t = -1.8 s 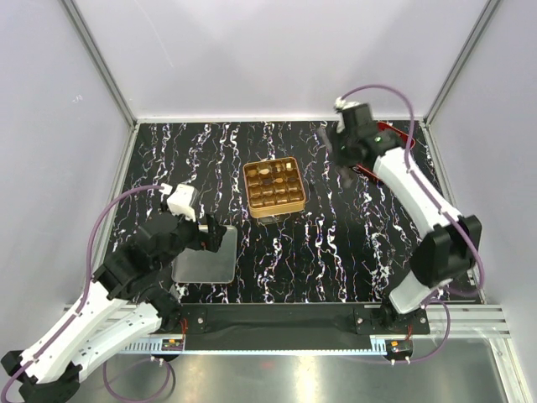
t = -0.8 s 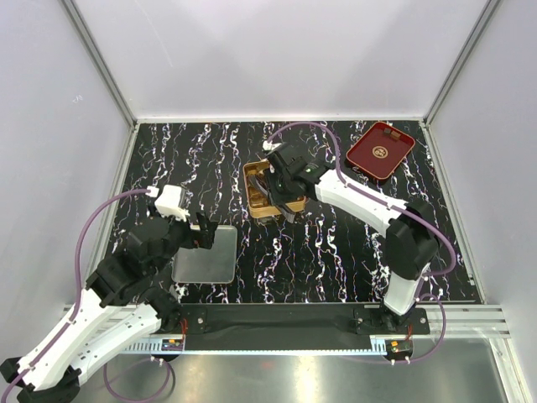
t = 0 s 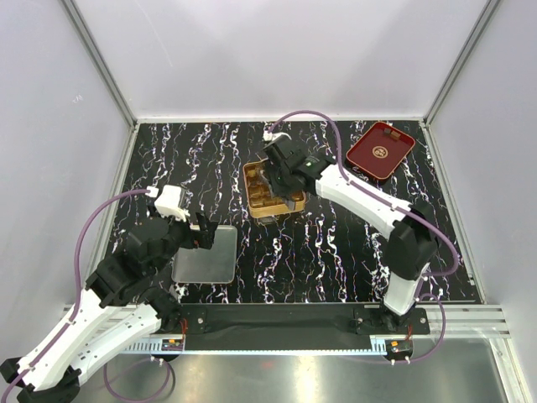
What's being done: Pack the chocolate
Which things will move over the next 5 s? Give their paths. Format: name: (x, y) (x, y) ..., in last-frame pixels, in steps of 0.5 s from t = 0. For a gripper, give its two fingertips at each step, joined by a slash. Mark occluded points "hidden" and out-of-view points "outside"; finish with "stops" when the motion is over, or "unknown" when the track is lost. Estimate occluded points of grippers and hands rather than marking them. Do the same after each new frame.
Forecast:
metal tongs: (276, 186) (350, 153) (381, 141) (386, 138) (387, 137) (387, 137) (387, 137) (386, 137) (384, 140) (382, 145) (374, 141)
robot's right gripper: (273, 191)/(283, 188) (374, 144)/(384, 147) (378, 145)/(389, 147) (382, 140)/(392, 142) (385, 143)/(395, 145) (383, 142)/(394, 144) (382, 141)/(392, 143) (382, 141)/(392, 143) (379, 143)/(389, 145) (380, 146)/(387, 148) (374, 146)/(381, 148)

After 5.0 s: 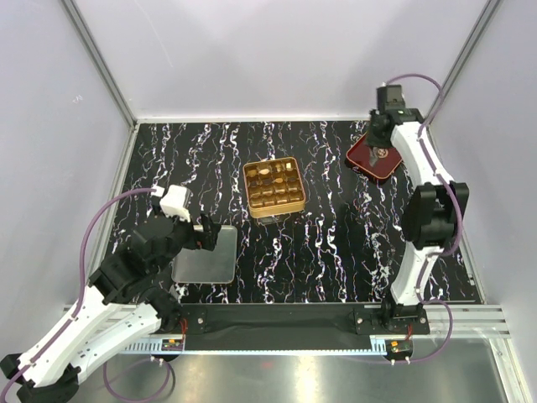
metal tongs: (373, 141) (305, 188) (275, 208) (272, 206) (293, 173) (365, 140) (391, 138) (390, 138) (387, 141) (386, 145) (374, 150)
robot's right gripper: (369, 145)/(376, 146) (287, 186)/(294, 185) (272, 214)/(279, 212) (270, 211)/(280, 207) (276, 191)/(287, 187) (375, 136)/(387, 139) (384, 149)/(397, 153) (384, 144)/(396, 149) (383, 144)/(394, 149) (384, 145)/(392, 149) (376, 157)/(384, 160)

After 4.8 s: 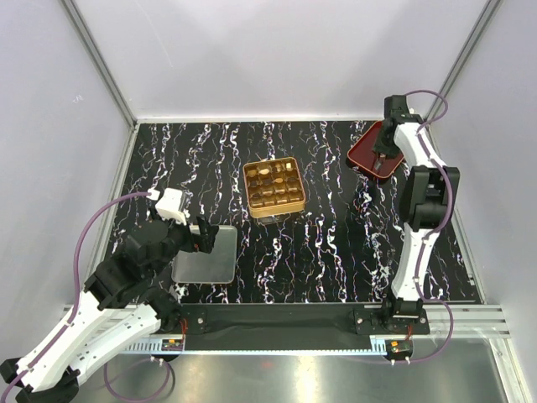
metal tongs: (384, 149) (352, 152) (306, 175) (283, 198) (282, 204) (283, 197) (316, 198) (343, 219) (343, 244) (342, 255) (343, 256)
light brown chocolate piece: hidden (330, 132) (290, 156) (264, 179) (265, 184) (267, 189) stops
robot's right gripper: (378, 154)/(386, 157) (362, 153)/(370, 155) (291, 185)/(300, 184) (278, 203)/(287, 201) (279, 207)/(291, 205) (279, 203)/(291, 201) (308, 192)/(320, 190) (343, 232)/(355, 233) (336, 247)/(349, 251) (331, 256)/(349, 261) (325, 250)/(352, 254)

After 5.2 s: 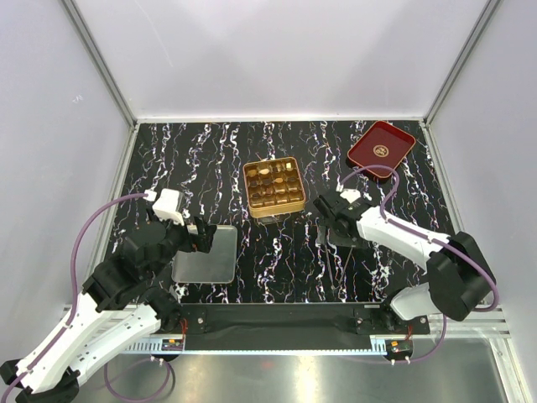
yellow bear-print lid with silver underside: (205, 254) (205, 254) (205, 254) (205, 254) (207, 254) (215, 251) (230, 251) (225, 259) (233, 263) (242, 257) (246, 228)
robot's left gripper: (185, 219)/(215, 225) (188, 219)/(218, 225) (203, 232)/(231, 237) (216, 249)/(236, 251) (230, 256)/(242, 257) (243, 257)/(243, 257) (247, 258)/(247, 258) (237, 272)/(237, 272) (243, 276)/(243, 276) (247, 268)/(247, 268) (221, 216)/(241, 225)
robot's right gripper: (327, 242)/(354, 245) (320, 241)/(337, 242) (318, 257)/(324, 257) (320, 245)/(329, 246) (315, 239)/(333, 240) (313, 239)/(335, 239) (287, 226)/(303, 206) (274, 232)/(270, 200) (269, 250)/(256, 222) (261, 251)/(257, 244) (247, 231)/(246, 229)

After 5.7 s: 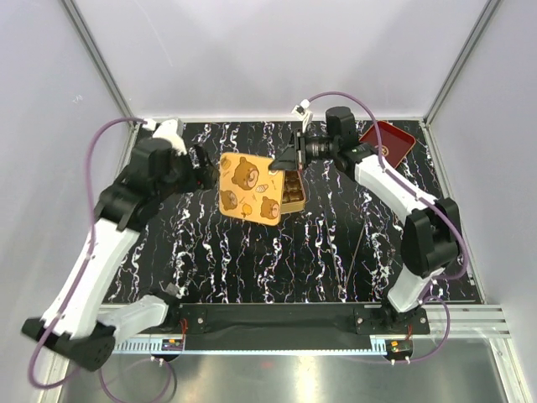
yellow bear-print lid with silver underside: (251, 189) (259, 178) (270, 173) (274, 180) (277, 177) stops
robot's left gripper: (190, 175)/(218, 172) (223, 172)/(244, 169) (234, 180)/(252, 176) (241, 187)/(255, 183) (244, 189)/(254, 186) (246, 190)/(255, 186) (248, 185)/(256, 182) (243, 188)/(255, 183) (248, 172)/(259, 167) (253, 181)/(264, 176) (249, 183)/(260, 178)
robot's right gripper: (270, 168)/(271, 167) (278, 152)/(279, 152) (289, 150)/(289, 151) (292, 158)/(292, 158) (296, 154)/(296, 156) (302, 148)/(304, 152) (311, 144)/(315, 148) (301, 154)/(301, 154) (284, 173)/(284, 173) (282, 161)/(282, 161) (283, 161)/(283, 161)

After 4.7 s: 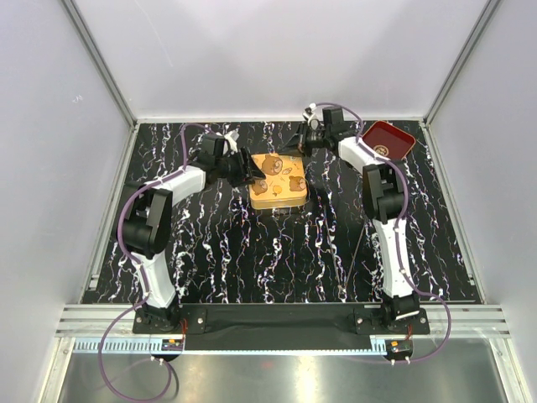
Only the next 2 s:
robot's left gripper: (253, 181)/(263, 176) (243, 176)/(256, 171) (214, 168)/(236, 175) (203, 200)/(226, 213) (199, 203)/(223, 215)
robot's right gripper: (279, 154)/(279, 154) (289, 157)/(291, 159) (316, 171)/(339, 171) (350, 203)/(377, 206) (351, 212)/(378, 214)

